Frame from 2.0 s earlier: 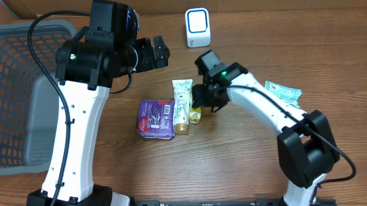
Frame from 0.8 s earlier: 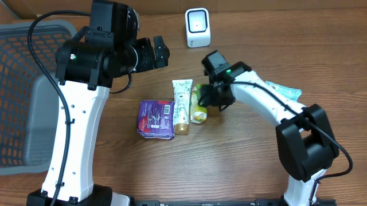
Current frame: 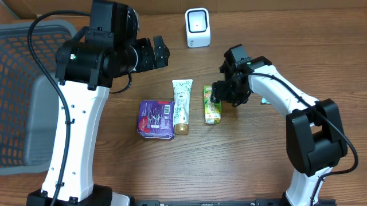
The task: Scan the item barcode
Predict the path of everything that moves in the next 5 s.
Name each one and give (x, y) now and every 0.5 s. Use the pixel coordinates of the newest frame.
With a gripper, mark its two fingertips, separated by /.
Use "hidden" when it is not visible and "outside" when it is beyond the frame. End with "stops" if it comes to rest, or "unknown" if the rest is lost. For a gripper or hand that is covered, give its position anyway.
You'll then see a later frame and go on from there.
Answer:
green and yellow snack packet: (213, 105) (212, 105) (210, 104) (211, 101) (216, 99) (216, 98) (214, 98) (219, 94) (220, 72) (216, 46) (212, 25)
robot's left gripper: (135, 61)/(167, 53) (135, 61)/(167, 53) (135, 61)/(167, 53) (135, 61)/(167, 53) (124, 69)/(156, 62) (85, 76)/(120, 70) (71, 77)/(107, 68) stops
robot's right gripper: (211, 101)/(228, 101) (206, 112)/(222, 112) (213, 114)/(216, 114) (215, 110)/(215, 110) (221, 105)/(234, 107) (212, 108)/(227, 107) (218, 106)/(221, 106) (222, 109)/(222, 109) (224, 82)/(224, 82) (225, 56)/(226, 56) (220, 28)/(220, 28)

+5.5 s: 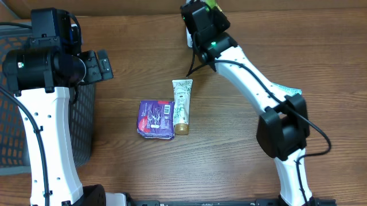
green and yellow snack packet: (208, 5) (198, 11) (208, 16) (216, 15) hidden (281, 64) (289, 90) (293, 96) stops
robot's right gripper: (216, 16)/(216, 16) (209, 23)/(209, 23) (222, 22)/(222, 22) (216, 31)/(216, 31) (219, 36)/(219, 36) (275, 66)/(275, 66) (290, 92)/(296, 102) (275, 74)/(292, 88) (214, 82)/(230, 85) (186, 106)/(197, 107) (179, 120)/(189, 121)

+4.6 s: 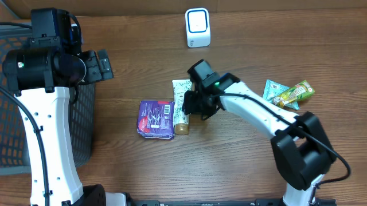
white tube with gold cap: (182, 106) (181, 106) (197, 105) (213, 103) (220, 102) (220, 102) (220, 102) (221, 102) (221, 102) (222, 102) (217, 102)
robot's right gripper: (183, 111)/(194, 112) (181, 120)/(188, 121) (192, 119)/(196, 120) (213, 113)/(220, 113) (212, 99)/(227, 95) (207, 108)/(220, 101) (211, 110)/(223, 103) (214, 113)/(224, 105) (215, 113)/(224, 106) (222, 113)/(225, 110) (221, 112)/(223, 110)

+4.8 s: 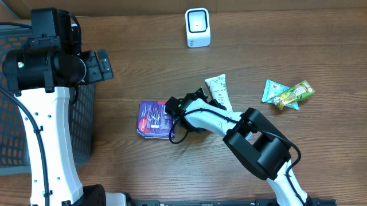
white tube with gold cap: (222, 101) (208, 104) (199, 95) (212, 99) (222, 98) (226, 100) (225, 100) (225, 100) (225, 100) (225, 100) (207, 103)
robot's right gripper: (223, 112)/(225, 111) (205, 109)/(207, 108) (200, 98)/(201, 98) (217, 106)/(219, 107) (223, 106)/(228, 107) (227, 94)/(241, 94) (214, 101)/(239, 94) (213, 108)/(238, 99) (214, 114)/(238, 105) (223, 114)/(234, 110) (209, 116)/(213, 115)

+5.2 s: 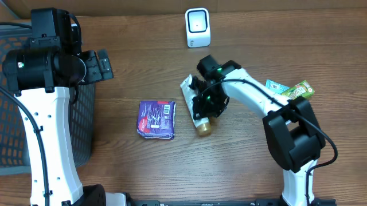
white tube with gold cap: (196, 105) (198, 97) (204, 101) (205, 101) (206, 100) (209, 96) (211, 91) stops
robot's right gripper: (196, 118)/(200, 117) (197, 113)/(208, 112) (203, 103)/(216, 102) (210, 91)/(222, 91) (195, 118)/(200, 117) (221, 113)/(228, 112) (231, 89)/(244, 91) (205, 83)/(224, 93) (198, 86)/(218, 98) (196, 87)/(215, 99) (199, 90)/(214, 100)

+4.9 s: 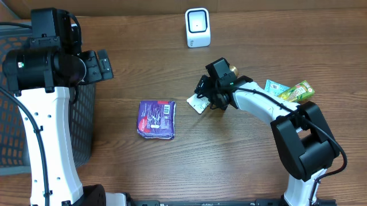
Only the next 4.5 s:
white tube with gold cap: (212, 90) (208, 89) (204, 88) (219, 96) (231, 100) (231, 100) (229, 100) (225, 100) (222, 88) (219, 75)
robot's right gripper: (198, 89)/(215, 100) (199, 87)/(213, 96) (202, 90)/(204, 91) (218, 108)/(220, 109) (228, 103)/(242, 104) (227, 102)/(236, 103) (226, 106)/(236, 107) (226, 106)/(230, 107) (229, 108)/(229, 108) (227, 78)/(227, 78)

